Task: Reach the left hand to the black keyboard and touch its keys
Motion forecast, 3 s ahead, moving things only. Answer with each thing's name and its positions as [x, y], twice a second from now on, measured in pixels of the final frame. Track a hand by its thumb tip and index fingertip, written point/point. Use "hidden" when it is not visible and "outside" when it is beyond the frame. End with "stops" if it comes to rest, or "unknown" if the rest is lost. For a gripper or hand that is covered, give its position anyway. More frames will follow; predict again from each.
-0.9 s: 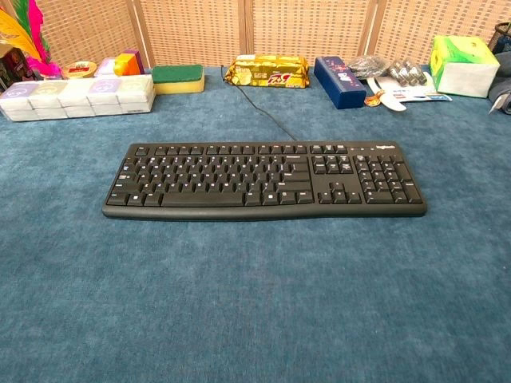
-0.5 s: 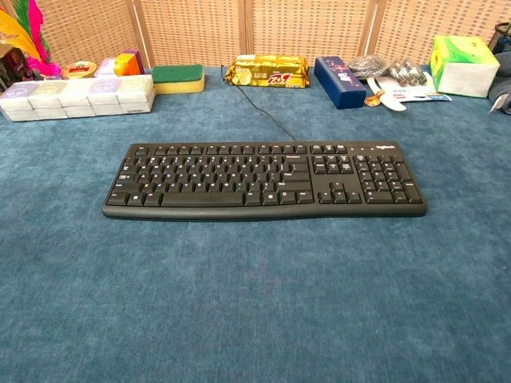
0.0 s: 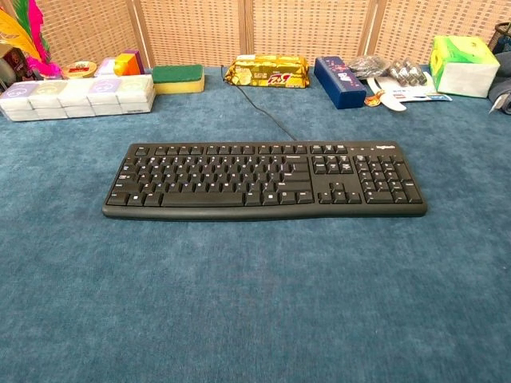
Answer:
white and black five-fingered robot hand: outside [129, 125]/[115, 117] [141, 131]/[125, 123] [163, 141]/[146, 134] [175, 146]/[157, 140] [174, 128]/[157, 121] [78, 94]/[60, 84]

